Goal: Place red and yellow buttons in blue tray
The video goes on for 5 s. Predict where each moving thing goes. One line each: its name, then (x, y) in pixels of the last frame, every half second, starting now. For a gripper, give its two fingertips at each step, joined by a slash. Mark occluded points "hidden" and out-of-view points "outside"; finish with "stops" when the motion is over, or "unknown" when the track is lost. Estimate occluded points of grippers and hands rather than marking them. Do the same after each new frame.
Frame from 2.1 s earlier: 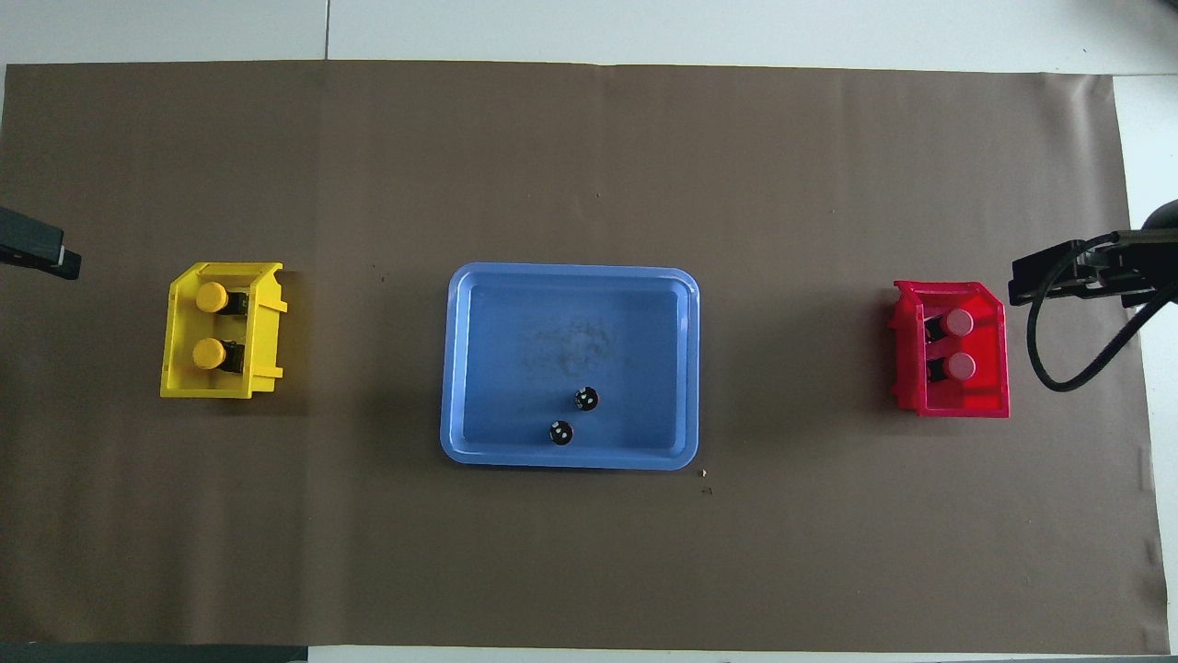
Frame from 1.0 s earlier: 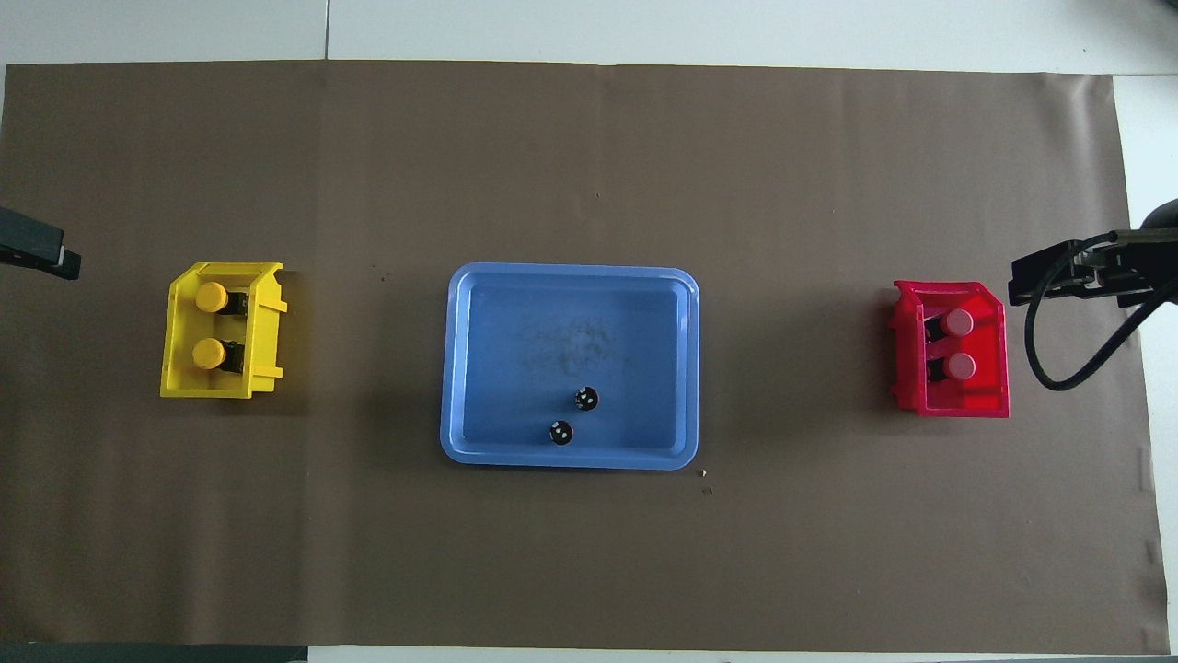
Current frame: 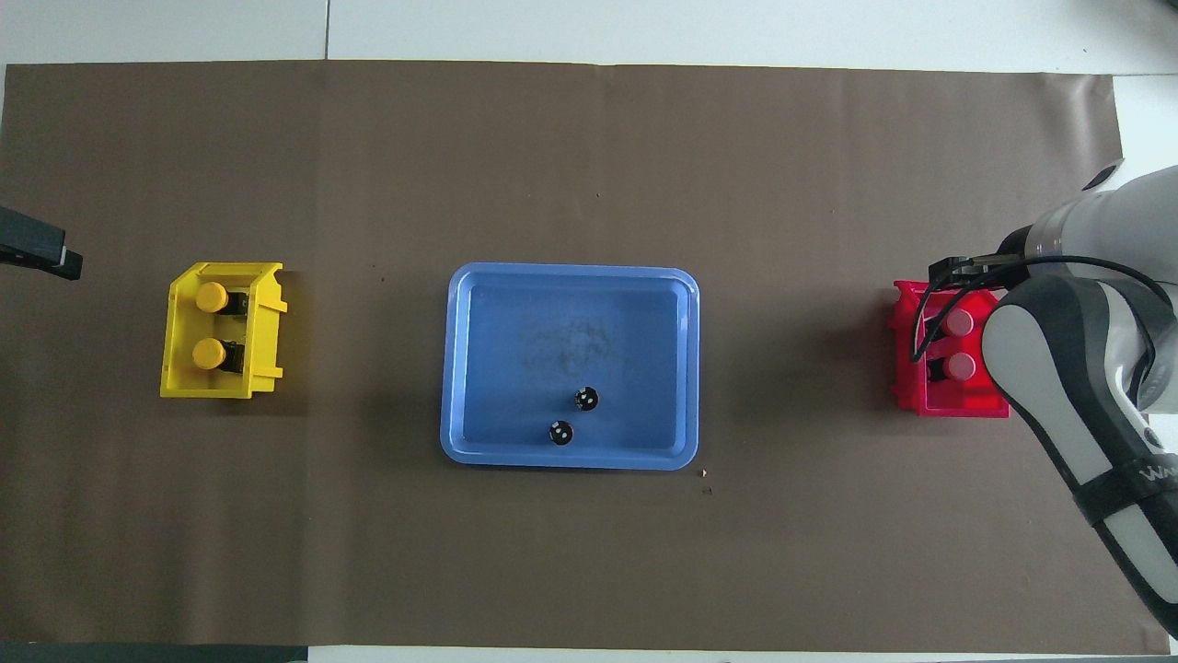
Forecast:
red button: (952, 324) (952, 324) (952, 324) (952, 324) (954, 323) (863, 271) hidden hidden hidden (582, 322) (582, 322)
yellow button: (221, 298) (221, 298) (221, 298) (221, 298) (221, 298) (221, 298) (221, 298) (221, 298) (221, 298) (208, 284) (225, 255)
robot's left gripper: (66, 266)/outside (62, 249)/outside (67, 246)/outside (65, 245)/outside (66, 244)/outside (76, 228)/outside (171, 266)/(110, 269) (208, 271)/(162, 273) (227, 291)/(181, 292) (222, 295)/(192, 296) (193, 232)/(158, 234)
robot's right gripper: (990, 279)/(936, 281) (985, 296)/(936, 299) (980, 308)/(933, 311) (975, 316)/(930, 320) (973, 317)/(943, 322) (984, 249)/(948, 256) (637, 302)/(603, 299) (605, 307)/(574, 302) (605, 320)/(569, 314) (715, 273)/(638, 262) (990, 334)/(916, 339)

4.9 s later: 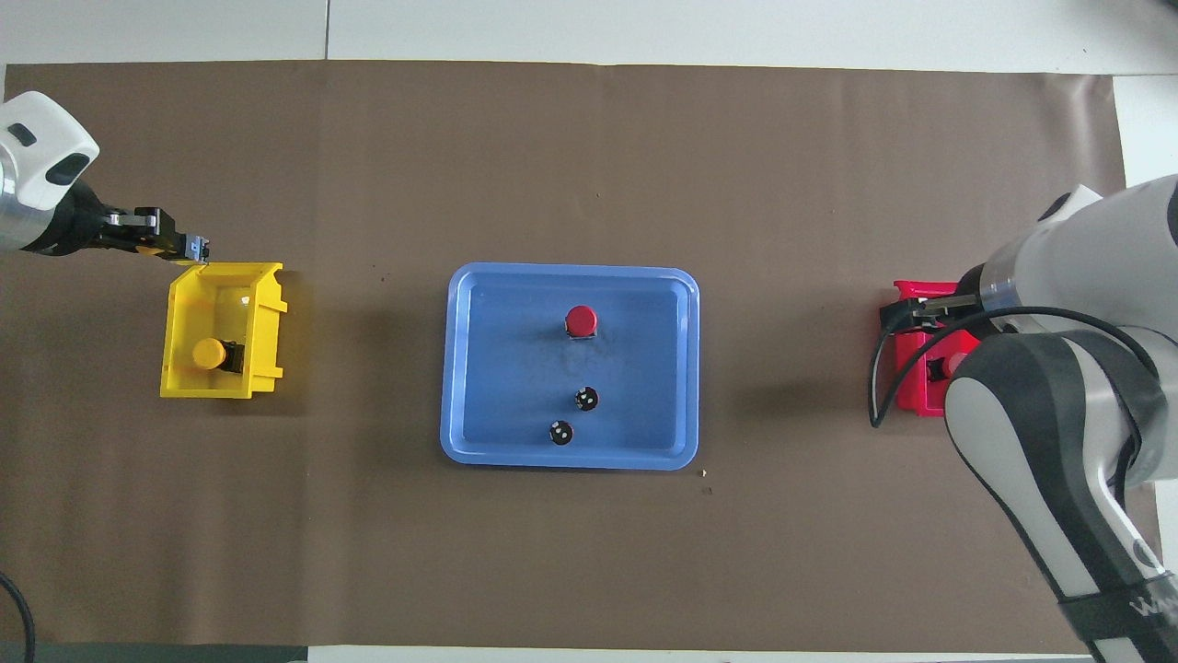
red button: (953, 367) (953, 367) (953, 367) (953, 367) (953, 367) (953, 367) (953, 367) (991, 325) (771, 288) (663, 314) (661, 320)
yellow button: (173, 247) (417, 286) (521, 321) hidden (515, 326) stops
yellow button: (217, 354) hidden hidden (217, 354) hidden (217, 354) (217, 354) (217, 354) (217, 354) (212, 344) (200, 323)
robot's left gripper: (170, 242)/(136, 243) (429, 280)/(398, 284) (512, 319)/(482, 324) (531, 321)/(486, 329) (483, 293)/(409, 299) (227, 266)/(153, 258) (228, 305)/(166, 298) (220, 330)/(171, 325) (220, 347)/(171, 343) (220, 349)/(181, 346) (197, 319)/(166, 316)
robot's right gripper: (965, 317)/(888, 322) (998, 355)/(935, 359) (996, 348)/(942, 352) (993, 341)/(944, 346) (985, 345)/(939, 349) (970, 356)/(935, 360) (968, 356)/(938, 359) (1022, 304)/(988, 311) (781, 275)/(746, 275) (683, 298)/(652, 295) (682, 311)/(652, 309)

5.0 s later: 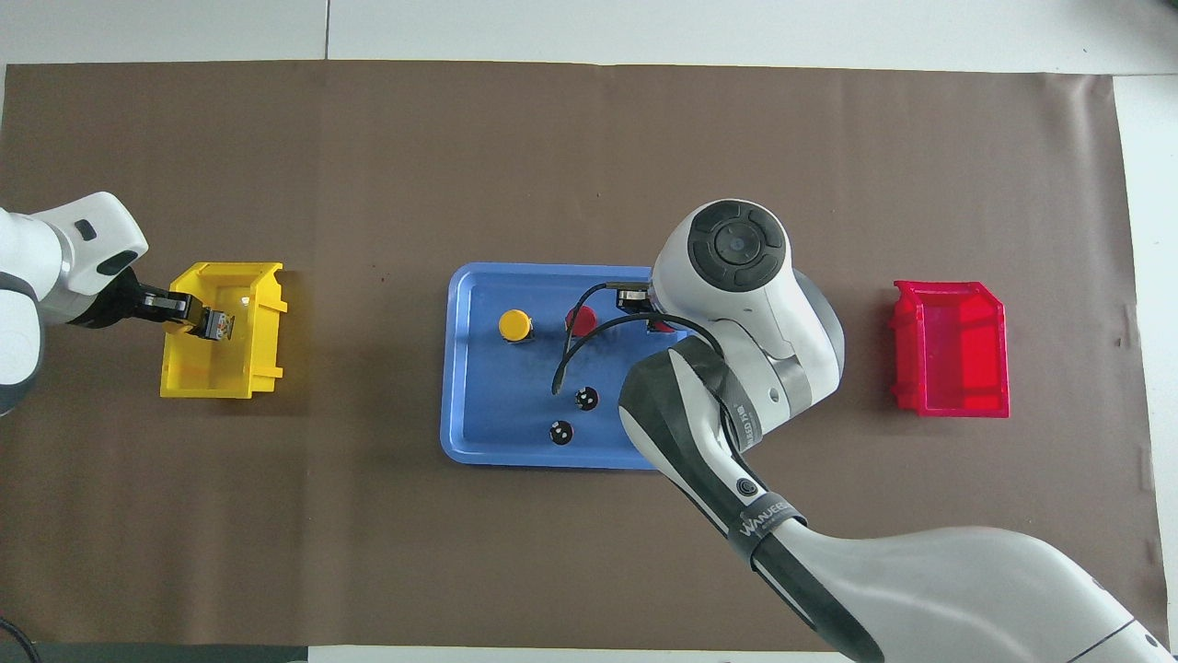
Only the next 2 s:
yellow button: (199, 322) (390, 310) (467, 341) stops
robot's left gripper: (193, 314)/(162, 310) (395, 291)/(363, 294) (470, 330)/(440, 332) (478, 337)/(449, 340) (482, 330)/(429, 336)
robot's right gripper: (682, 311)/(652, 309) (713, 300)/(651, 293) (972, 247)/(878, 244) (1172, 274)/(1067, 278) (1159, 270)/(1054, 279)

